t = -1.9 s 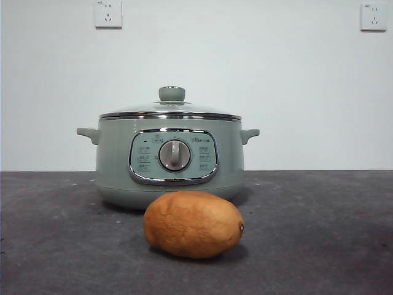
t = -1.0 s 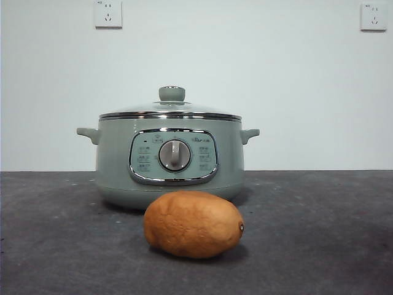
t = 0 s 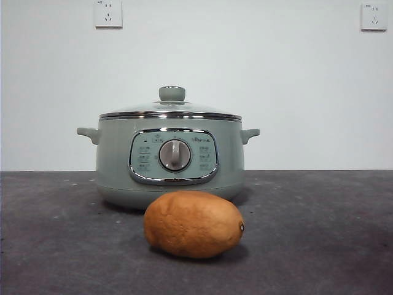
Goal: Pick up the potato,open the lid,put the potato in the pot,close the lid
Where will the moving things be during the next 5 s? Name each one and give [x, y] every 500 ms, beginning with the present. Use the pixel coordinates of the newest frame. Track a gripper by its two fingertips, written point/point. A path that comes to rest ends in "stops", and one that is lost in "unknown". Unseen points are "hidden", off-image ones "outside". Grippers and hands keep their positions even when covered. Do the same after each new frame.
orange-brown potato: [193, 224] [193, 224] [193, 224] [193, 224] [193, 224] [193, 224] [193, 225] [253, 151] [329, 43] [339, 22] [337, 22]
left gripper: outside outside outside [15, 69]/[20, 65] [17, 84]/[23, 79] [18, 90]/[25, 85] [21, 91]/[27, 87] [69, 67]/[78, 58] [131, 71]/[162, 57] [157, 97]/[193, 89] [161, 99]/[186, 97]
right gripper: outside outside outside [351, 61]/[354, 66] [208, 81]/[268, 123] [169, 192]/[238, 193] [166, 238]/[223, 222] [233, 160]/[278, 149] [307, 41]/[353, 42] [315, 16]/[362, 21] [314, 15]/[361, 20]

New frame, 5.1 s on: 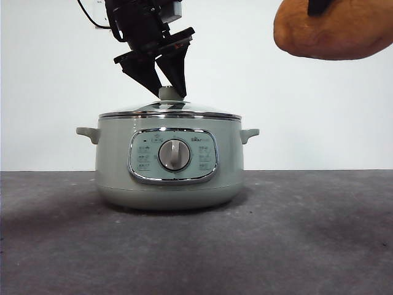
orange-brown potato: [337, 22] [270, 10] [209, 55] hidden hidden hidden hidden hidden hidden hidden hidden
glass pot lid with green knob: [171, 108] [166, 99] [123, 79] [85, 80] [67, 79] [81, 79] [119, 81] [150, 84] [168, 104] [171, 107] [171, 108]
left gripper: [161, 98]/[184, 97] [157, 83]/[180, 83] [117, 63]/[139, 64] [78, 65]/[101, 66] [60, 66]/[83, 66] [74, 65]/[97, 65] [111, 64]/[135, 65] [141, 68]/[167, 68] [158, 93]/[183, 91] [161, 96]/[185, 95] [161, 99]/[185, 98]
right gripper: [314, 15]/[361, 20] [244, 3]/[300, 18] [187, 55]/[233, 65] [171, 117]/[214, 124] [156, 144]/[200, 150] [155, 99]/[181, 102] outside outside outside outside outside

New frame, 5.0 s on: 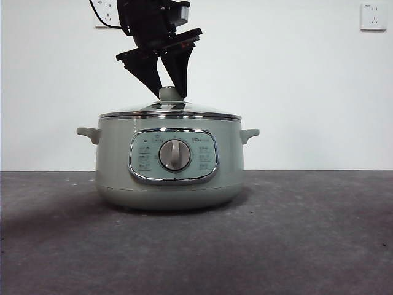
left gripper: [161, 99]/[185, 98] [156, 101]/[188, 98] [101, 0]/[130, 9] outside outside outside outside outside outside outside outside

